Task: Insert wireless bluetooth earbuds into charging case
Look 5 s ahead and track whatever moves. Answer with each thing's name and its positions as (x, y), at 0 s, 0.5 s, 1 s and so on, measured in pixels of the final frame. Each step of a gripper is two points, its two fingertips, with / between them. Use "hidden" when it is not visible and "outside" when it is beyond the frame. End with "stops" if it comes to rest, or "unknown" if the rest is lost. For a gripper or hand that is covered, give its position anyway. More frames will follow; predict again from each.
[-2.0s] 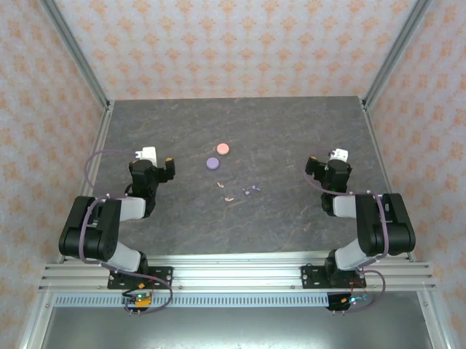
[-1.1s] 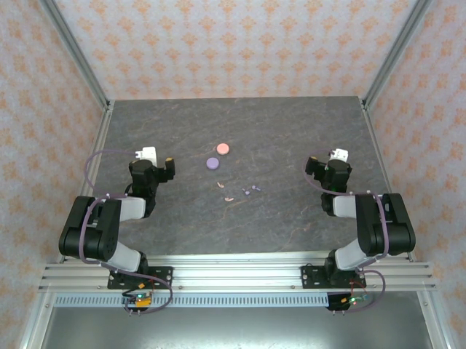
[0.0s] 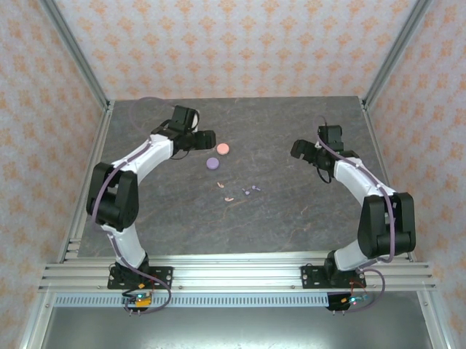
pink round charging case: (223, 149) (223, 149) (223, 149) (230, 150) (235, 151) stops
left gripper: (214, 145)/(214, 134) (224, 146)/(224, 135) (228, 148)/(229, 137) (232, 150)/(234, 139) (234, 151)/(237, 140) (232, 151)/(235, 140) (230, 150)/(234, 140) (230, 150)/(233, 141) (231, 151)/(234, 142) (232, 152)/(235, 143) (235, 151)/(237, 144)
right gripper: (293, 154)/(300, 142) (286, 156)/(293, 144) (285, 158)/(292, 145) (283, 159)/(290, 146) (276, 157)/(283, 146) (262, 153)/(267, 143) (249, 148)/(252, 140) (240, 146)/(242, 139) stops

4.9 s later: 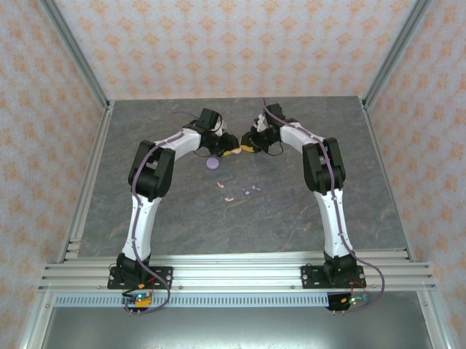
pink round charging case: (236, 149) (237, 148) (233, 141) (234, 118) (236, 117) (239, 119) (240, 120) (241, 123) (242, 129) stops
left gripper: (234, 152)/(237, 143) (240, 149)/(239, 145) (235, 140)/(234, 143) (238, 118)/(236, 121) (241, 118)/(239, 121) (243, 121)/(241, 124) (244, 124)/(242, 125) (246, 131)/(242, 127) stops
right gripper: (240, 146)/(242, 140) (242, 147)/(243, 141) (257, 138)/(252, 132) (258, 122)/(257, 119) (248, 119)/(249, 118) (245, 119)/(245, 120) (243, 120)/(243, 122) (243, 122)/(244, 124) stops

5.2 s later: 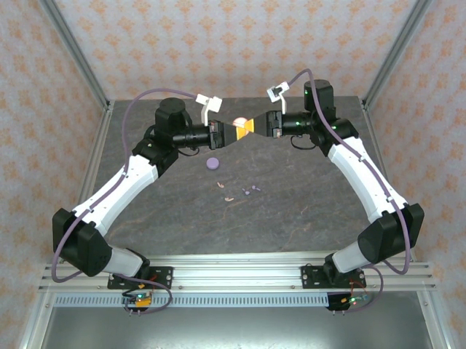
pink round charging case: (241, 127) (243, 130) (244, 134) (246, 138) (248, 141) (240, 153) (232, 154) (224, 156) (221, 158) stops
left gripper: (246, 131)/(243, 129) (248, 135)/(243, 132) (250, 140)/(243, 134) (251, 145)/(243, 136) (253, 148)/(245, 140) (243, 160)/(236, 151) (236, 162)/(228, 153) (229, 163)/(220, 155) (226, 166)/(217, 158) stops
right gripper: (244, 125)/(245, 127) (245, 128)/(246, 131) (246, 131)/(248, 135) (248, 135)/(250, 138) (252, 129)/(254, 137) (264, 137)/(264, 148) (250, 165)/(250, 167) (236, 192)/(235, 187) (231, 197)/(229, 190) stops

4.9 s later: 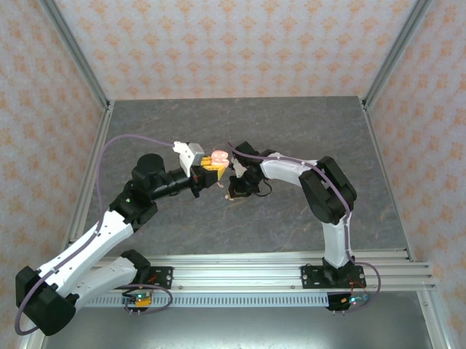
pink earbud: (229, 198) (229, 198) (229, 198) (229, 198) (229, 198) (230, 198) (230, 198) (231, 196) (233, 188) (241, 173) (240, 162)
right gripper: (231, 198)/(229, 191) (231, 200)/(228, 193) (227, 194)/(224, 187) (223, 197)/(220, 189) (221, 198)/(219, 189) (226, 197)/(220, 195) (230, 196)/(225, 195) (231, 195)/(228, 193) (233, 187)/(230, 185) (241, 171)/(240, 168) (239, 160)/(238, 157)

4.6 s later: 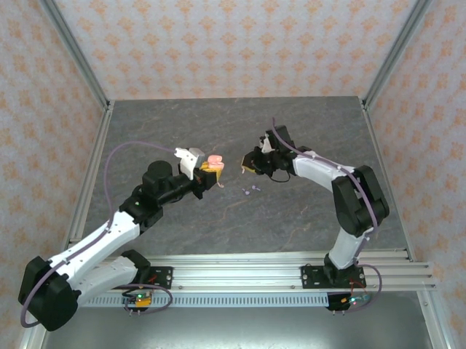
pink earbud: (242, 169) (239, 160) (234, 154) (227, 157) stops
right gripper: (242, 167)/(242, 164) (238, 158)/(237, 155) (233, 151)/(232, 148) (226, 155)/(225, 152) (226, 156)/(225, 153) stops

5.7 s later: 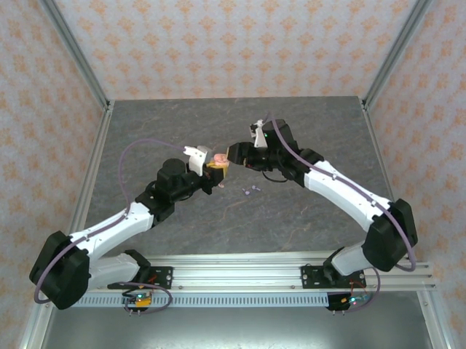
right gripper: (228, 159)/(227, 151) (237, 160)/(237, 150) (228, 176)/(227, 167) (221, 184)/(219, 176) (220, 185)/(219, 177) (219, 185)/(218, 178) (220, 182)/(218, 176) (220, 179)/(217, 174) stops

